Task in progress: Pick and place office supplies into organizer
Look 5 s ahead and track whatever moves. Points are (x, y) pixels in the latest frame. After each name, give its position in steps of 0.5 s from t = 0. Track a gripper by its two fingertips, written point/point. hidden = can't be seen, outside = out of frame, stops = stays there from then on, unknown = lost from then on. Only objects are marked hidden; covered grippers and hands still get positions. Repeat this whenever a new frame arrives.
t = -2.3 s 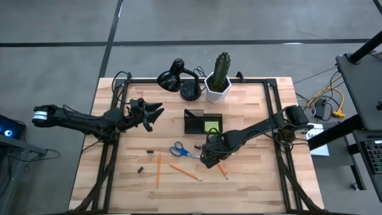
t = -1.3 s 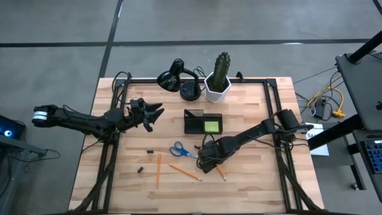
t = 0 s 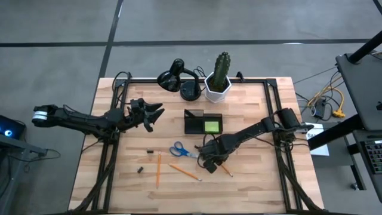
orange pencil: (220, 164) (216, 162) (206, 159) (197, 145) (191, 123) (190, 107) (191, 103) (193, 107) (194, 110) stops
robot's right gripper: (218, 162)/(218, 162) (214, 160)/(215, 160) (204, 160)/(204, 160) (195, 145)/(195, 145) (191, 122)/(191, 122) (191, 107)/(191, 107) (189, 100)/(189, 100) (187, 101)/(187, 101) (190, 106)/(190, 106) (192, 110)/(192, 110) (193, 112)/(193, 112)

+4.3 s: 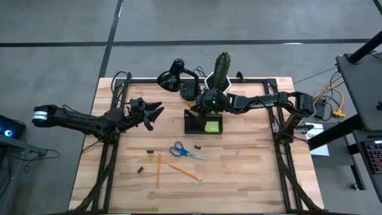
robot's right gripper: (191, 109)/(191, 109) (193, 112)/(193, 112) (193, 112)/(193, 112) (193, 112)/(193, 111) (193, 113)/(194, 109) (193, 109)/(194, 105) (201, 110)/(202, 106) (209, 128)/(209, 122) (208, 139)/(208, 133) (204, 148)/(204, 142) (197, 151)/(198, 145)

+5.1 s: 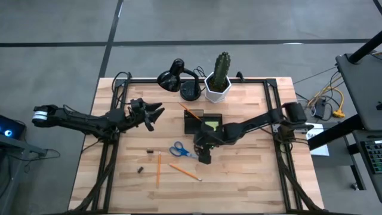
robot's right gripper: (196, 151)/(197, 145) (197, 149)/(198, 143) (196, 149)/(198, 142) (196, 147)/(197, 143) (197, 146)/(197, 145) (197, 146)/(197, 146) (191, 135)/(191, 135) (190, 124)/(190, 124) (196, 128)/(196, 128) stops

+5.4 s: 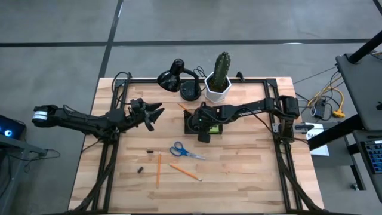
robot's left gripper: (162, 103)/(164, 107) (162, 103)/(164, 107) (162, 103)/(164, 107) (162, 103)/(164, 107) (162, 103)/(164, 107) (166, 111)/(166, 116) (165, 131)/(165, 135) (159, 144)/(159, 150) (152, 147)/(153, 154) (149, 147)/(149, 154) (149, 147)/(148, 154)
robot's right gripper: (198, 128)/(198, 127) (193, 124)/(194, 122) (204, 103)/(204, 101) (236, 109)/(237, 107) (242, 113)/(242, 112) stops

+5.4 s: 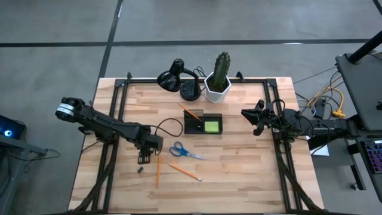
black binder clip: (150, 152) (150, 152) (150, 152) (150, 152) (160, 145) (173, 137) (186, 129) (194, 127) (197, 127) (194, 127) (192, 128)
robot's left gripper: (149, 147)/(149, 154) (150, 148)/(150, 153) (150, 149)/(150, 152) (150, 150)/(150, 151) (151, 150)/(151, 150) (163, 139)/(163, 139) (182, 127)/(182, 127) (194, 127)/(194, 127) (192, 125)/(192, 125) (190, 124)/(190, 124) (189, 125)/(189, 125)

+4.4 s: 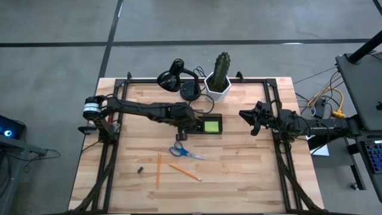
robot's left gripper: (190, 124)/(190, 124) (189, 124)/(189, 124) (187, 126)/(187, 126) (190, 125)/(190, 125) (189, 125)/(189, 125) (189, 126)/(189, 126) (189, 125)/(189, 127) (190, 120)/(190, 125) (174, 122)/(175, 127) (148, 142)/(151, 145) (141, 156)/(145, 160)

